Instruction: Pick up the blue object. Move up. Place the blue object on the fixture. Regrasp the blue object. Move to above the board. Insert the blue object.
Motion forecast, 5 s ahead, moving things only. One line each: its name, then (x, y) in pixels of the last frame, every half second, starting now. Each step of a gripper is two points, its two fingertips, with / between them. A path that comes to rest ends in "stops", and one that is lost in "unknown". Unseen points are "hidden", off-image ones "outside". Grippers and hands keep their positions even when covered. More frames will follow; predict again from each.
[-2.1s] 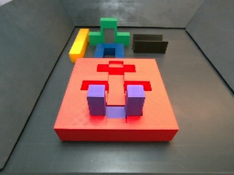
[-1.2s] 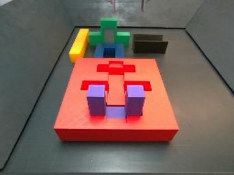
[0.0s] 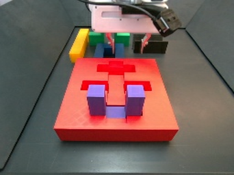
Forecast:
blue U-shaped block: (109, 54) (109, 54) (109, 54) (109, 54) (108, 54) (107, 54) (107, 51) (108, 47) (108, 43) (115, 35) (136, 17)
gripper: (140, 52)/(115, 52) (134, 55)/(109, 54) (131, 60)/(107, 60) (131, 60)/(107, 59) (126, 60)/(111, 59) (123, 60)/(112, 60) (124, 61)/(113, 61) (125, 62)/(114, 62) (126, 49)/(114, 49) (132, 40)/(119, 40) (157, 16)/(143, 16)

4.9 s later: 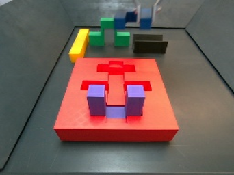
blue U-shaped block: (133, 19) (148, 11) (150, 11) (161, 14) (163, 7) (158, 10) (159, 20) (159, 31) (154, 34) (153, 35) (153, 36)
gripper: (152, 21)/(138, 21) (168, 8)/(153, 9) (171, 10)/(157, 9) (184, 8)/(169, 8) outside (180, 2)/(167, 2) (179, 13)/(168, 14) (179, 24)/(169, 25) (172, 29)/(162, 29) (171, 32)/(160, 32) (178, 32)/(155, 32)

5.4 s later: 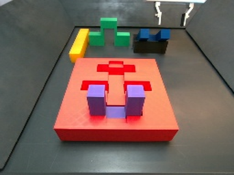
blue U-shaped block: (152, 37) (152, 37) (152, 37) (152, 37) (152, 37) (152, 37) (152, 37) (152, 37) (152, 37) (155, 36) (157, 35)
gripper: (183, 25)/(160, 24) (181, 29)/(158, 30) (186, 22)/(160, 24) (194, 19)/(166, 22) (194, 15)/(166, 16) (190, 24)/(164, 25) (185, 26)/(160, 26) (182, 32)/(158, 33) (179, 35)/(156, 36) (172, 35)/(161, 35) (172, 34)/(162, 35)

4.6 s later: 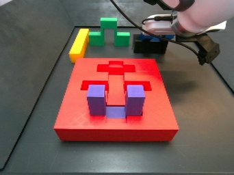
blue U-shaped block: (156, 36) (157, 35) (158, 33) (159, 31) hidden hidden hidden hidden hidden (110, 6) (114, 33)
gripper: (172, 35)/(161, 35) (173, 34)/(162, 34) (172, 34)/(162, 34) (176, 28)/(165, 28) outside outside outside outside outside outside (145, 17)/(128, 18)

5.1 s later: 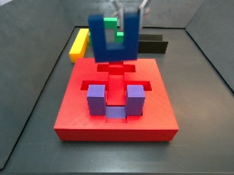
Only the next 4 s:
blue U-shaped block: (114, 39) (111, 43) (115, 45) (120, 50) (115, 52) (118, 53) (119, 52) (115, 53) (115, 56)
gripper: (141, 24)/(123, 26) (137, 29)/(120, 31) (140, 32)/(124, 34) (141, 42)/(126, 44) (135, 42)/(120, 43) (143, 44)/(127, 45) (139, 42)/(124, 43) (137, 42)/(122, 43) (135, 45)/(120, 47)

